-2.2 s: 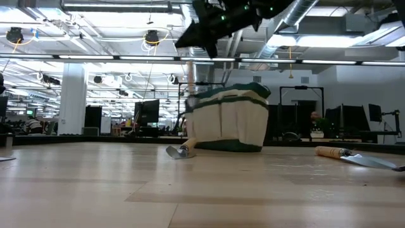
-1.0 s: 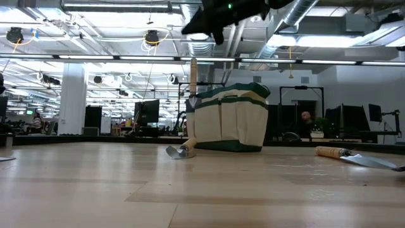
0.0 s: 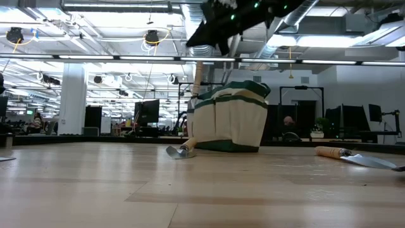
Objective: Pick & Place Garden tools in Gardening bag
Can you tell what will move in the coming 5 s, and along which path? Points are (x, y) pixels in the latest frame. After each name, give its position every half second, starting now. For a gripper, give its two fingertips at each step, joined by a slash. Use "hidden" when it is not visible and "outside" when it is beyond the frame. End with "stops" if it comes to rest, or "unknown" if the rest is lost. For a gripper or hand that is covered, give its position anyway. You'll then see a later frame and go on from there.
wooden-handled pointed trowel: (196, 91) (196, 91) (196, 91) (197, 91) (197, 91) (198, 77) (204, 70) (202, 72) (207, 77) (204, 106) (201, 108)
robot's right gripper: (187, 46)/(187, 46) (182, 50)/(182, 50) (231, 39)/(233, 40) (200, 70)/(212, 74) (191, 66)/(200, 71) (194, 60)/(197, 62) (209, 18)/(212, 20) (199, 41)/(202, 43) (202, 48)/(206, 49) (196, 79)/(200, 80) (205, 69)/(222, 75)

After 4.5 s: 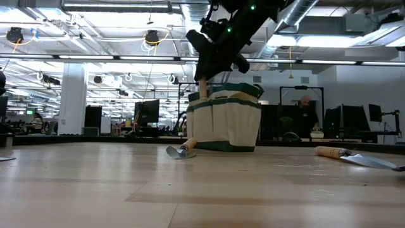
wooden-handled pointed trowel: (204, 106) (201, 108) (199, 109) stops
wooden-handled narrow trowel: (2, 158) (2, 158) (2, 158) (1, 158) (1, 158) (14, 147) (84, 88) (138, 50) (183, 28) (205, 21) (211, 23)
robot's left gripper: outside outside (54, 69)/(63, 55) outside outside outside (38, 80)/(45, 76) (161, 9)/(163, 5) (193, 10)/(195, 6) (210, 27)/(212, 25) (213, 26)/(215, 23)
robot's right gripper: (196, 79)/(200, 80) (205, 69)/(222, 75) (245, 19)/(258, 31) (257, 24)/(268, 33) (257, 26)/(266, 35) (257, 26)/(266, 34) outside/(266, 7) outside outside/(235, 1) outside/(221, 7) (209, 7)/(218, 19)

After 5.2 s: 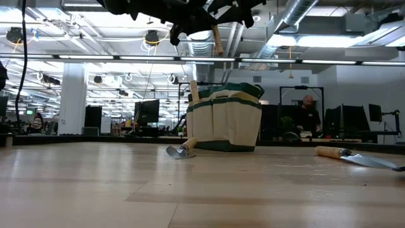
wooden-handled narrow trowel: (214, 24) (223, 19) (239, 11) (244, 54) (229, 71) (216, 84) hidden (224, 73) (220, 70) (220, 74) (218, 70)
robot's left gripper: (213, 26)/(215, 23) (215, 29)/(217, 26) (209, 32)/(217, 18) (179, 49)/(180, 48) (176, 92)/(176, 92) (186, 107)/(186, 107) (189, 102)/(189, 102) stops
robot's right gripper: (208, 11)/(216, 22) (212, 15)/(212, 15) outside (245, 46)/(245, 46) (225, 61)/(225, 61) (216, 70)/(216, 70) (217, 83)/(217, 83) (226, 58)/(226, 58) (217, 53)/(217, 53) stops

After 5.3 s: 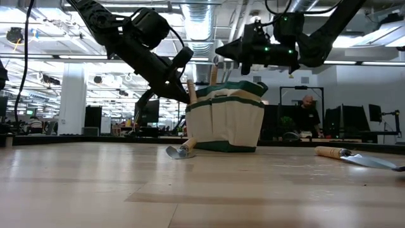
wooden-handled narrow trowel: (215, 67) (211, 68) (210, 69) (207, 74) (205, 86) (207, 92) (209, 99) (210, 103) stops
robot's left gripper: (191, 101)/(191, 101) (191, 101)/(191, 101) (191, 101)/(191, 101) (191, 101)/(191, 100) (191, 100)/(192, 100) (191, 100)/(192, 100) (191, 100)/(192, 100) (191, 100)/(192, 100) (192, 100)/(192, 100) (190, 87)/(190, 87) (176, 77)/(176, 77)
robot's right gripper: (215, 50)/(215, 50) (212, 52)/(212, 52) (211, 55)/(211, 55) (202, 64)/(202, 64) (204, 74)/(204, 74) (201, 84)/(201, 84) (201, 90)/(201, 90) (203, 95)/(204, 96) (216, 77)/(217, 80) (233, 68)/(237, 72) (216, 97)/(220, 100)

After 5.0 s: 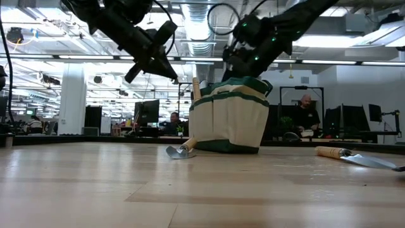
cream and green canvas gardening bag: (229, 116) (229, 117) (230, 117) (237, 117) stops
wooden-handled pointed trowel: (198, 108) (199, 109) (202, 110) (209, 113) stops
wooden-handled narrow trowel: (210, 103) hidden hidden (218, 106) hidden hidden hidden hidden hidden hidden hidden
wooden-handled long-bladed trowel: (354, 158) (354, 158) (354, 158) (354, 158) (354, 158) (354, 158) (354, 158) (354, 158) (354, 158) (351, 153) (318, 115)
robot's right gripper: (216, 97)/(220, 100) (216, 110)/(217, 110) (226, 113)/(226, 114) (235, 108)/(235, 108) (235, 115)/(236, 115) (233, 100)/(240, 102) (286, 78)/(296, 82) (311, 114)/(332, 120) (316, 155)/(339, 160) (331, 158)/(336, 159) (296, 109)/(300, 110)

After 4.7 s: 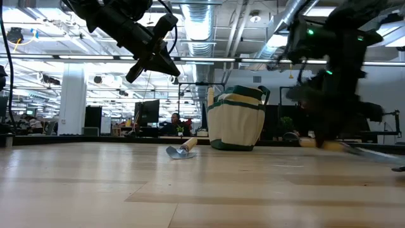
cream and green canvas gardening bag: (237, 118) (237, 118) (237, 118) (237, 118) (237, 118) (237, 118) (236, 118) (233, 118) (230, 118) stops
wooden-handled long-bladed trowel: (350, 150) (311, 99) (291, 75) (268, 72) (256, 69) (261, 75) (257, 75) (252, 77) (248, 79) (244, 81) (244, 77)
robot's right gripper: (318, 148)/(323, 149) (295, 88)/(298, 90) (288, 61)/(290, 63) (255, 57)/(257, 59) (251, 56)/(252, 58) (259, 61)/(260, 63) (254, 58)/(255, 61) (242, 54)/(242, 57) (249, 67)/(250, 69) (241, 70)/(242, 71) (236, 60)/(236, 62)

